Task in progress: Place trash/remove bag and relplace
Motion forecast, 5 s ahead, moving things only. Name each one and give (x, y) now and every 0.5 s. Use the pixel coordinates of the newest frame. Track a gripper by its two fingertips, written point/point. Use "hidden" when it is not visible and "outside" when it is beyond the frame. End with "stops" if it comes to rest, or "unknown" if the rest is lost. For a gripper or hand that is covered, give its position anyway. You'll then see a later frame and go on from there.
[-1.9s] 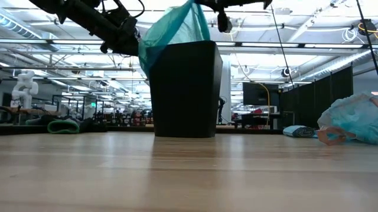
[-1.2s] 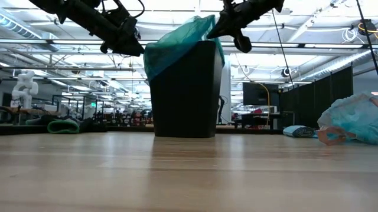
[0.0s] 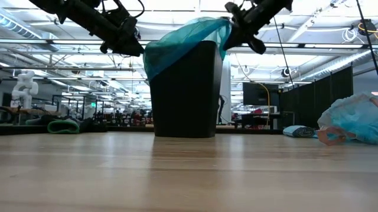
teal trash bag with trash: (185, 67) (185, 67) (184, 66) (183, 63) (182, 61) (182, 58) (182, 55) (182, 54) (182, 54) (187, 54) (189, 59)
robot's left gripper: (140, 54)/(145, 52) (140, 54)/(146, 52) (140, 54)/(146, 52) (140, 54)/(145, 52) (144, 45)/(149, 42) (141, 47)/(146, 44) (126, 68)/(132, 67) (134, 87)/(140, 83) (149, 98)/(153, 89) (163, 67)/(163, 56) (164, 47)/(162, 36)
robot's right gripper: (224, 48)/(224, 48) (207, 14)/(207, 14) (236, 48)/(236, 48) (210, 36)/(210, 36) (197, 2)/(197, 2) outside outside outside outside outside (203, 9)/(203, 9)

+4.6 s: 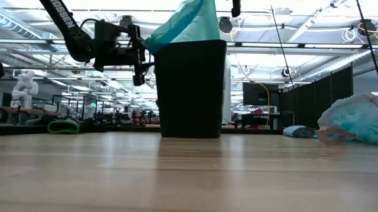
teal trash bag with trash: (188, 54) (190, 60) (191, 64) (191, 67) (191, 69) (191, 70) (191, 70) (191, 70) (191, 70) (191, 69) (191, 65)
robot's left gripper: (164, 62)/(163, 51) (164, 43)/(162, 32) (159, 23)/(154, 13) (158, 18)/(153, 8) (158, 42)/(155, 32) (146, 47)/(146, 36) (126, 33)/(128, 23) (126, 32)/(129, 23) (129, 41)/(130, 39) (144, 51)/(144, 50) (165, 13)/(165, 13)
robot's right gripper: outside (201, 10)/(201, 10) (201, 22)/(201, 22) (203, 27)/(203, 27) (207, 32)/(207, 32) (207, 32)/(207, 32) (207, 31)/(207, 31) (207, 30)/(207, 30) (223, 28)/(223, 28) (224, 25)/(224, 25) (212, 26)/(212, 26)

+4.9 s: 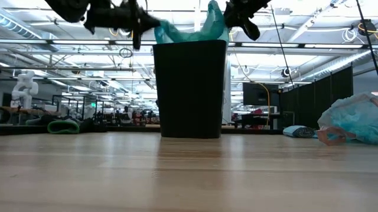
teal trash bag with trash: (191, 67) (192, 56) (193, 55) (191, 56) (189, 57) (191, 56) (194, 49) (198, 36) (211, 30) (237, 36) (263, 41)
robot's left gripper: (164, 27)/(164, 27) outside outside outside outside outside outside outside (169, 7)/(168, 3) (166, 7)/(165, 4) (165, 6)/(165, 3)
robot's right gripper: (215, 30)/(215, 30) (204, 9)/(204, 9) (203, 7)/(203, 7) outside/(194, 7) outside/(181, 9) (174, 6)/(176, 11) outside outside outside outside outside

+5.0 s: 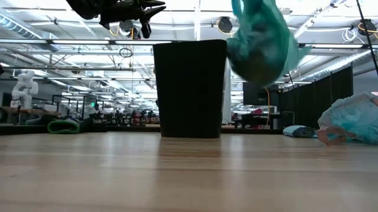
teal trash bag with trash: (263, 41) (272, 76) (280, 110) (282, 111) (281, 106) (281, 106) (281, 106) (288, 113) (271, 114) (270, 111) (271, 110)
pale blue bag with orange drawstring: (352, 120) (354, 120) (356, 120) (357, 118) (356, 120) (356, 120) (356, 120) (361, 120) (355, 120) stops
robot's left gripper: (165, 6)/(165, 3) (164, 7)/(163, 4) (163, 6)/(162, 3) (163, 13)/(162, 10) (164, 14)/(163, 11) (164, 16)/(164, 13) (164, 17)/(164, 14) (164, 20)/(164, 17) stops
robot's right gripper: outside (243, 51)/(243, 51) (256, 108)/(256, 108) (264, 119)/(266, 120) (261, 91)/(271, 97) (266, 62)/(275, 68) (248, 74)/(248, 74) (260, 123)/(260, 123) (242, 138)/(242, 138) (248, 111)/(248, 111) (268, 81)/(268, 81)

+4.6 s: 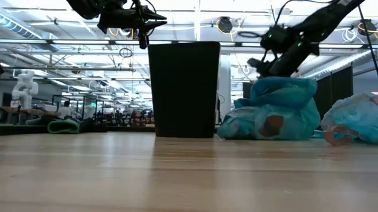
pale blue bag with orange drawstring: (354, 120) (354, 120) (354, 120) (354, 120) (354, 120) (354, 120) (354, 120) (345, 110) (324, 86) (303, 62) (271, 42)
robot's left gripper: (166, 21)/(166, 18) (167, 21)/(166, 18) (167, 22)/(167, 19) (162, 14)/(161, 12) (137, 24)/(138, 22) (128, 8)/(129, 5) (127, 15)/(128, 12) (126, 15)/(128, 12) (126, 16)/(127, 12) (125, 17)/(126, 14) (130, 20)/(131, 17)
robot's right gripper: (251, 103)/(251, 103) (275, 77)/(275, 77) (319, 71)/(319, 71) (367, 57)/(367, 57) (375, 70)/(375, 70) (343, 64)/(343, 64) (367, 76)/(349, 80) (367, 105)/(333, 108) outside/(358, 145) (285, 44)/(285, 44) outside

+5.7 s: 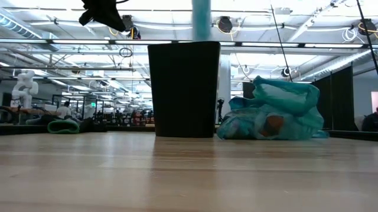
pale blue bag with orange drawstring: (201, 22) (189, 36) (177, 49) (180, 55) (181, 55) (180, 54) (182, 51) (187, 48) (187, 48) (186, 49) (184, 50)
robot's left gripper: (124, 32)/(125, 30) (130, 33)/(131, 32) (131, 38)/(132, 36) (144, 33)/(144, 31) (168, 19)/(168, 16) (171, 26)/(171, 23) (176, 22)/(176, 21) (175, 28)/(175, 28) (174, 30)/(174, 30) (172, 22)/(172, 16) (170, 7)/outside
robot's right gripper: outside outside (178, 27)/(178, 27) (185, 42)/(185, 42) (189, 44)/(189, 44) (186, 40)/(186, 40) (184, 34)/(184, 34) (187, 26)/(187, 26) (193, 29)/(195, 33) (192, 33)/(195, 37) (192, 34)/(195, 38)

